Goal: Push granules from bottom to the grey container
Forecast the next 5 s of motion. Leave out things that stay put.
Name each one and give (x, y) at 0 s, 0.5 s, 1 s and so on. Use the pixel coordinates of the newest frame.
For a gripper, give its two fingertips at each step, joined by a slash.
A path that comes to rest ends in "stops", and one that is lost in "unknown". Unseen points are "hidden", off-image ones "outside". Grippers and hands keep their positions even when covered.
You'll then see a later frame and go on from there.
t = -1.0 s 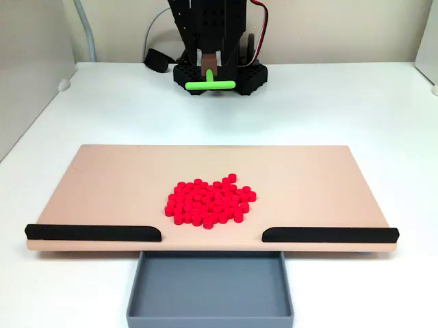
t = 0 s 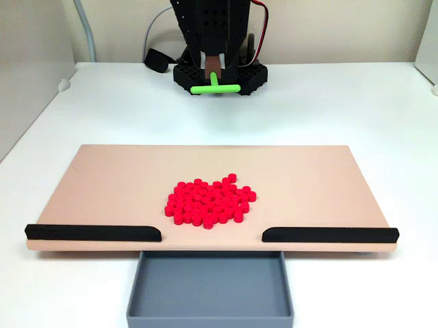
green T-shaped pusher with brown handle: (214, 78) (217, 84) (215, 85) (217, 86) (218, 97) (219, 118) (222, 134) (226, 145) (227, 152) (227, 158) (228, 167)
black robot gripper: (203, 67)/(223, 66) (205, 73)/(225, 72) (204, 74)/(225, 73) (206, 75)/(227, 74) (207, 84)/(227, 84) (209, 104)/(229, 104) (213, 120)/(232, 120) (216, 130)/(235, 130) (218, 137)/(237, 137) (218, 143)/(237, 143) (218, 152)/(238, 152)

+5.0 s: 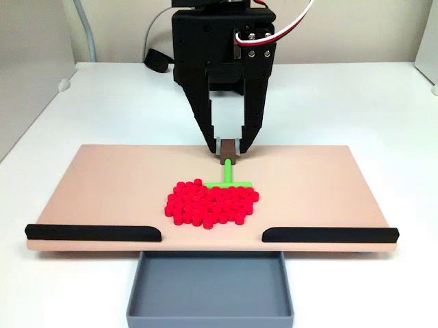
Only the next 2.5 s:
green T-shaped pusher with brown handle: (228, 167) (228, 170) (234, 170) (227, 125) (217, 99) (217, 98)
black robot gripper: (218, 152)/(238, 152) (218, 156)/(239, 156) (222, 154)/(244, 154) (216, 110)/(237, 110) (207, 85)/(227, 85) (206, 85)/(227, 84)

